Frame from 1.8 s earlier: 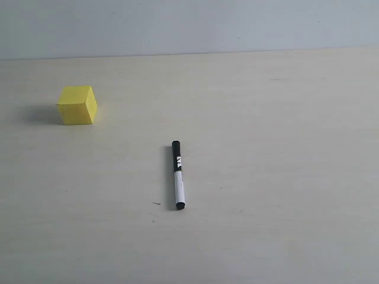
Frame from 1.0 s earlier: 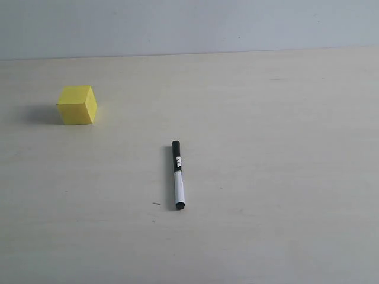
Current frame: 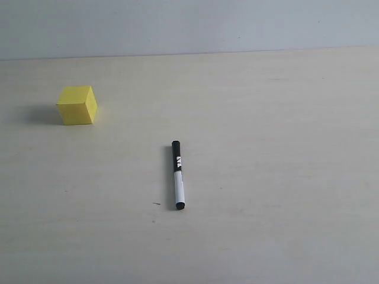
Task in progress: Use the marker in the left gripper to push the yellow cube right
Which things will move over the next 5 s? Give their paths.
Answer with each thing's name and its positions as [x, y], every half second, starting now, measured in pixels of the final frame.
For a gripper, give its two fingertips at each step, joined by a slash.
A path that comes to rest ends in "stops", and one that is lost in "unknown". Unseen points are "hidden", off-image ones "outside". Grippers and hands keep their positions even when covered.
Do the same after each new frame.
black and white marker: [178, 175] [178, 175] [178, 175] [178, 175] [178, 175] [178, 175] [175, 175] [176, 111] [124, 105] [66, 88] [22, 77]
robot's left gripper: outside [85, 147]/[114, 143] [174, 129]/[200, 123] [170, 112]/[196, 110] [164, 162]/[190, 164] [164, 174]/[189, 175] [168, 177]/[185, 178] [172, 122]/[179, 129] [125, 106]/[129, 115] [55, 65]/[54, 76] [23, 67]/[23, 76]

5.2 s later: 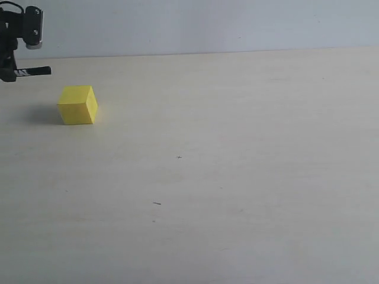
black and white marker: [8, 74] [1, 102] [20, 106] [39, 109] [51, 106] [59, 102] [77, 103] [98, 106] [100, 107] [126, 106] [131, 97]
yellow cube: [77, 105] [77, 105] [85, 105] [93, 104] [107, 104] [111, 104] [138, 103] [151, 103] [163, 102] [180, 98] [180, 98]
robot's left gripper: [13, 72]/[12, 80] outside [17, 108]/[14, 115] [23, 110]/[21, 117] [61, 103]/[58, 110] [48, 102]/[46, 108] [93, 103]/[90, 110] [81, 104]/[79, 110] [103, 107]/[102, 114] [126, 104]/[125, 111] [133, 96]/[132, 103]

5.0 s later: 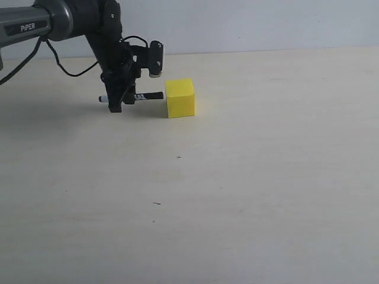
black and white marker: [131, 97] [136, 96] [143, 97] [154, 93] [145, 93] [149, 93] [154, 93] [164, 94] [168, 96] [156, 95] [162, 94]
yellow cube: [180, 98] [195, 98] [201, 97] [210, 96] [210, 96] [210, 96] [210, 96] [216, 97] [226, 98] stops
robot's left gripper: [133, 96]/[132, 103] [138, 95]/[137, 103] [147, 94]/[148, 101] [145, 93]/[145, 101] [149, 92]/[148, 99] [149, 94]/[149, 101] [152, 93]/[151, 101] [159, 89]/[158, 97] [155, 94]/[155, 102] [156, 92]/[156, 100] [159, 92]/[159, 100]

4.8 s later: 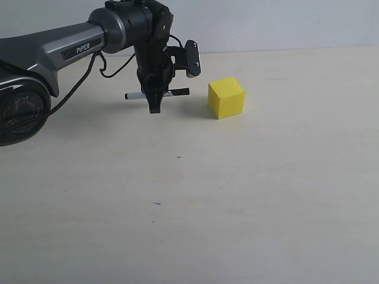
black and white marker: [157, 93] [171, 95] [182, 95] [193, 95] [188, 96] [183, 98] [173, 91] [184, 97] [188, 100] [200, 103] [192, 97]
yellow cube: [226, 98] [226, 98] [232, 96] [239, 95] stops
robot's left gripper: [156, 92]/[156, 99] [169, 93]/[169, 101] [169, 98]/[169, 106] [190, 92]/[191, 101] [180, 100]/[181, 108] [180, 97]/[182, 104] [171, 88]/[174, 97] [182, 92]/[186, 102] [182, 96]/[186, 105] [192, 99]/[197, 108] [203, 97]/[208, 106]

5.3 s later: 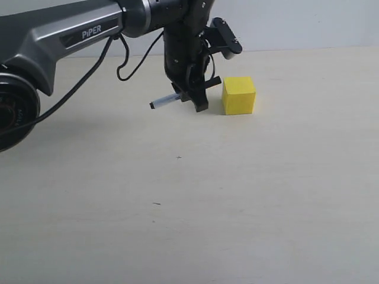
black and white marker: [185, 92] [177, 99] [183, 100] [181, 95] hidden hidden hidden hidden hidden [218, 106] [216, 112]
yellow cube: [239, 95] [239, 95] [239, 95] [239, 95] [240, 95] [245, 95] [246, 95] [257, 96] [261, 96] stops
robot's left gripper: [182, 90]/[186, 98] [175, 102]/[178, 109] [183, 98]/[187, 105] [182, 92]/[184, 101] [183, 87]/[185, 96] [196, 89]/[198, 98] [188, 85]/[189, 94] [212, 91]/[213, 101] [213, 101]/[216, 110] [208, 104]/[213, 112] [207, 111]/[212, 118]

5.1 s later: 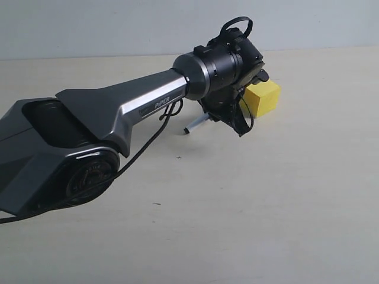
black and white marker: [216, 113] [218, 110] [220, 107] [219, 104] [221, 103] [225, 103] [228, 103] [231, 103] [229, 94] [209, 92] [188, 110]
yellow cube: [261, 96] [263, 96] [265, 95] [266, 94] [267, 94] [269, 93] [271, 92] [274, 91] stops
robot's left gripper: [208, 110]/[214, 117] [220, 104]/[225, 111] [208, 106]/[213, 113] [218, 100]/[224, 107] [213, 100]/[218, 107] [223, 99]/[229, 105] [227, 97]/[233, 104] [231, 100]/[237, 106] [231, 81]/[238, 87] [210, 85]/[219, 90] [171, 130]/[182, 132]

